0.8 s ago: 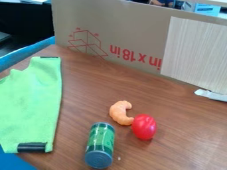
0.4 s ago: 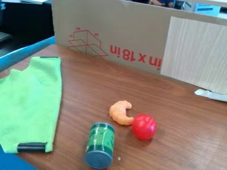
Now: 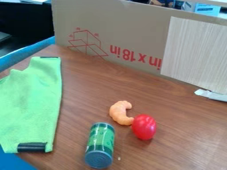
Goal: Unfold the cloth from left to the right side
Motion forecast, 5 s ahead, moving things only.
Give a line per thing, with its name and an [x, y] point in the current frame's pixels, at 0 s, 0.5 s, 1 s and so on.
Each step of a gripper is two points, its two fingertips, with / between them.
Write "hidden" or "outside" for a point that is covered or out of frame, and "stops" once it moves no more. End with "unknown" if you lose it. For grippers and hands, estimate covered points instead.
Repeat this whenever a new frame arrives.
green cloth: [24, 106] [24, 106] [24, 106] [24, 106] [24, 106] [22, 106] [21, 106] [24, 106] [31, 108] [44, 100] [60, 104]
green can: [100, 146] [100, 146] [100, 146] [100, 146] [100, 146] [100, 146] [100, 146] [100, 146] [100, 146] [100, 146] [107, 146]
black robot gripper: outside outside outside outside outside outside outside outside [31, 69]/[35, 67] [75, 60]/[79, 59] [116, 68]/[119, 68]

